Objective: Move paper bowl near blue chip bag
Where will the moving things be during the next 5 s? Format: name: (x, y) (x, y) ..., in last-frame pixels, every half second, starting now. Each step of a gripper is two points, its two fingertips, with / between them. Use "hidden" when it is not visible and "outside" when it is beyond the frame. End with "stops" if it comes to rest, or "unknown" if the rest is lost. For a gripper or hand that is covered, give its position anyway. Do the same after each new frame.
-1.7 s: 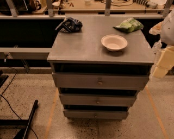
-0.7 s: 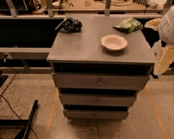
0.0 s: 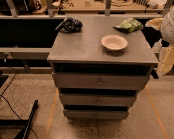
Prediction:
robot gripper: (145, 25)/(159, 74) (134, 18)/(151, 63) (126, 17)/(146, 57) (122, 18)/(142, 55) (120, 18)/(140, 52) (121, 19)/(138, 53) (122, 21)/(136, 55) (121, 22)/(134, 56) (119, 22)/(131, 56) (118, 31)/(126, 51) (118, 39)/(122, 47)

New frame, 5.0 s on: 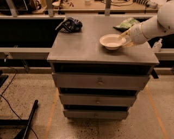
white paper bowl: (113, 42) (112, 38) (108, 31) (94, 31) (89, 30) (88, 31) (86, 31) (85, 31) (85, 32) stops
robot gripper: (118, 39)/(122, 47) (118, 38)/(120, 43) (115, 33)/(116, 38) (100, 32)/(102, 36) (95, 32)/(97, 36) (92, 33)/(94, 36) (91, 33)/(93, 37) (90, 33)/(92, 37) (89, 31)/(92, 39) (87, 29)/(92, 41) (89, 22)/(94, 43)

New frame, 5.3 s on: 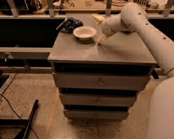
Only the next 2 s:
robot gripper: (91, 15)/(97, 43) (90, 15)/(97, 43) (93, 13)/(99, 41) (99, 9)/(102, 37) (104, 6)/(105, 34)

